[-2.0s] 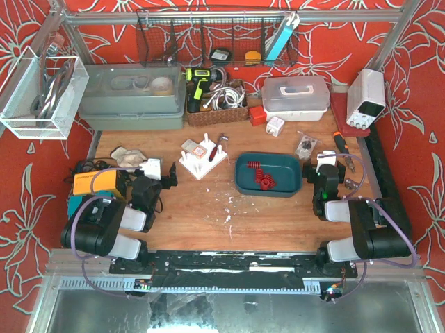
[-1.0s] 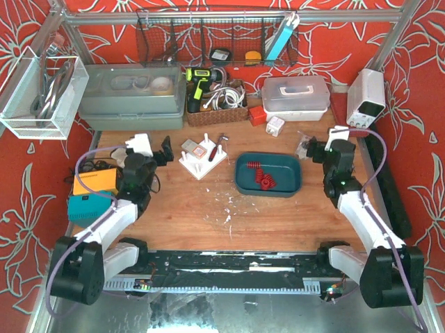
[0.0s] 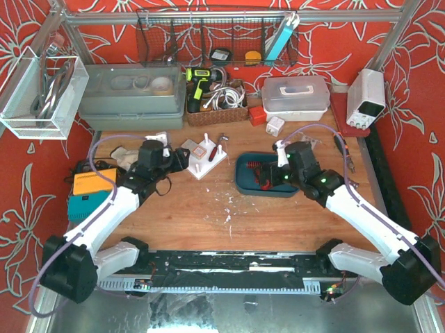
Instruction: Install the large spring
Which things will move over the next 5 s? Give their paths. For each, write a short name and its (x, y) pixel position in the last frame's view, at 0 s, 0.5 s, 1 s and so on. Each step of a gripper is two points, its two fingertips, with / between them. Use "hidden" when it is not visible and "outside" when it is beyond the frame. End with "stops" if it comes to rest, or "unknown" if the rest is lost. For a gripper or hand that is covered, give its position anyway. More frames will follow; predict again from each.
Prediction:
red-handled ratchet wrench: (218, 147) (218, 147) (218, 147) (218, 147) (218, 147) (220, 147) (220, 144) (222, 134) (236, 139) (239, 138) (241, 138)
robot's left gripper: (174, 154)/(188, 151) (182, 139)/(196, 136) (208, 148)/(216, 151) (209, 156)/(216, 160) (208, 157)/(215, 161) (209, 157)/(213, 159) (211, 149)/(215, 151) (217, 132)/(221, 133) (231, 136)/(234, 138) (230, 131)/(240, 136) (200, 120)/(220, 123)
robot's right gripper: (254, 170)/(277, 165) (251, 182)/(275, 171) (265, 174)/(292, 166) (267, 173)/(294, 165) (267, 172)/(295, 165) stops

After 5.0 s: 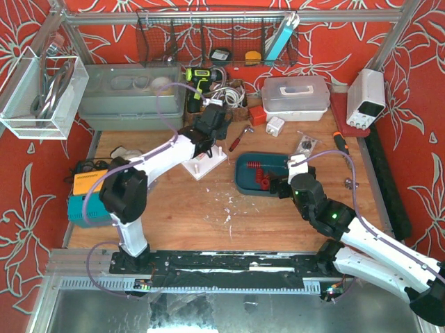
small clear plastic case: (194, 148) (194, 148) (194, 148) (194, 148) (194, 148) (194, 148) hidden hidden hidden hidden (160, 151)
robot's left gripper: (202, 120)/(222, 123) (189, 136)/(202, 129) (189, 148)/(200, 140) (191, 151)/(203, 143) (190, 153)/(202, 145) (190, 151)/(199, 145) (179, 139)/(188, 131) (155, 148)/(162, 139) (156, 155)/(163, 145) (147, 156)/(162, 138) (180, 155)/(206, 149)
robot's right gripper: (270, 171)/(297, 164) (251, 180)/(274, 168) (248, 182)/(271, 168) (250, 180)/(273, 167) (252, 178)/(276, 166) (254, 177)/(278, 165) (256, 176)/(280, 165) (255, 177)/(280, 165) (254, 178)/(279, 167) (258, 176)/(284, 167) (260, 179)/(282, 174)

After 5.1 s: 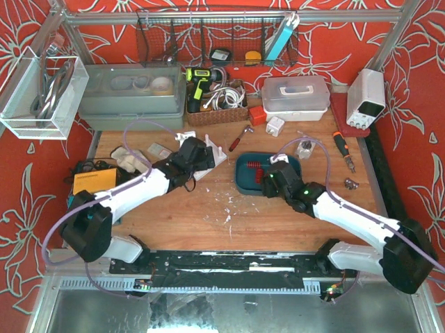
large red spring: hidden hidden hidden hidden hidden (248, 188) (236, 194) (236, 193) (236, 191) stops
robot's left gripper: (185, 156)/(210, 152) (198, 166)/(218, 172) (202, 163)/(224, 171) (204, 163)/(222, 171) (214, 177)/(224, 189) (231, 184)/(239, 200) (241, 190)/(246, 200) (239, 190)/(244, 197) (238, 187)/(243, 194) stops
robot's right gripper: (262, 180)/(281, 176) (261, 181)/(276, 178) (262, 183)/(273, 181) (264, 182)/(271, 179) (262, 169)/(270, 166) (242, 190)/(248, 184) (235, 198)/(240, 192) (232, 196)/(238, 191) (228, 192)/(237, 187) stops

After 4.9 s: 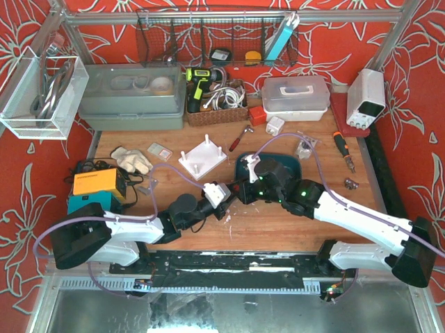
large red spring: (234, 189) hidden (198, 155) (194, 155) (191, 159) (193, 160) (194, 160) (195, 162) hidden hidden (195, 171)
robot's left gripper: (235, 186)/(241, 193) (237, 188)/(242, 195) (216, 163)/(223, 168) (191, 152)/(198, 154) (191, 158)/(198, 159) (192, 158)/(199, 160) (193, 158)/(200, 159) (193, 160)/(200, 161) (192, 159)/(201, 161) (190, 157)/(201, 159) (188, 140)/(211, 144)
robot's right gripper: (228, 188)/(235, 186) (229, 191)/(236, 188) (240, 174)/(262, 166) (257, 176)/(284, 167) (263, 177)/(290, 168) (264, 176)/(291, 167) (264, 176)/(292, 167) (265, 175)/(292, 167) (265, 175)/(293, 166) (265, 176)/(292, 168) (269, 171)/(291, 166)

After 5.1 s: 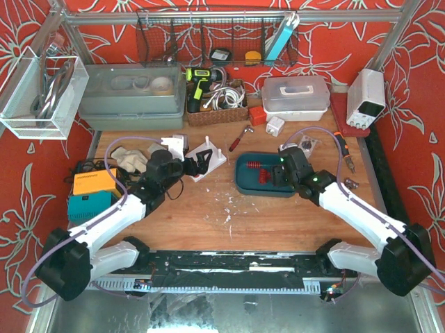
large red spring: (273, 178) (273, 178) hidden hidden hidden hidden (256, 168) (238, 179) (229, 183) stops
robot's left gripper: (189, 147)/(211, 151) (192, 163)/(213, 165) (190, 162)/(211, 166) (190, 162)/(210, 166) (190, 162)/(210, 166) (188, 162)/(209, 165) (195, 165)/(211, 168) (215, 175)/(226, 179) (227, 177)/(237, 182) stops
robot's right gripper: (273, 171)/(292, 167) (272, 176)/(285, 173) (270, 184)/(281, 180) (270, 183)/(279, 181) (270, 181)/(278, 179) (268, 172)/(276, 170) (253, 173)/(261, 169) (235, 185)/(241, 179) (229, 190)/(235, 182) (230, 190)/(235, 182) (229, 190)/(243, 174)

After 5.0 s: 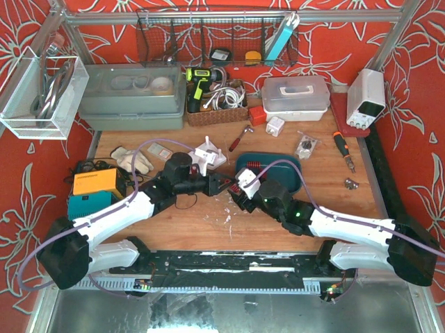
large red spring: (229, 185) (227, 162) hidden hidden hidden hidden hidden hidden (209, 141) stops
robot's left gripper: (229, 179)/(234, 181) (219, 152)/(226, 154) (203, 136)/(210, 137) (199, 128)/(206, 129) (202, 131)/(209, 132) (204, 130)/(210, 131) (201, 131)/(214, 133) (193, 139)/(215, 140) (202, 164)/(224, 170) stops
robot's right gripper: (229, 191)/(243, 174) (253, 174)/(279, 162) (259, 177)/(285, 167) (258, 176)/(285, 167) (258, 177)/(284, 168) (258, 177)/(284, 168) (258, 177)/(284, 168) (265, 173)/(290, 167) (264, 169)/(275, 168) (259, 176)/(270, 175) (257, 177)/(267, 177)

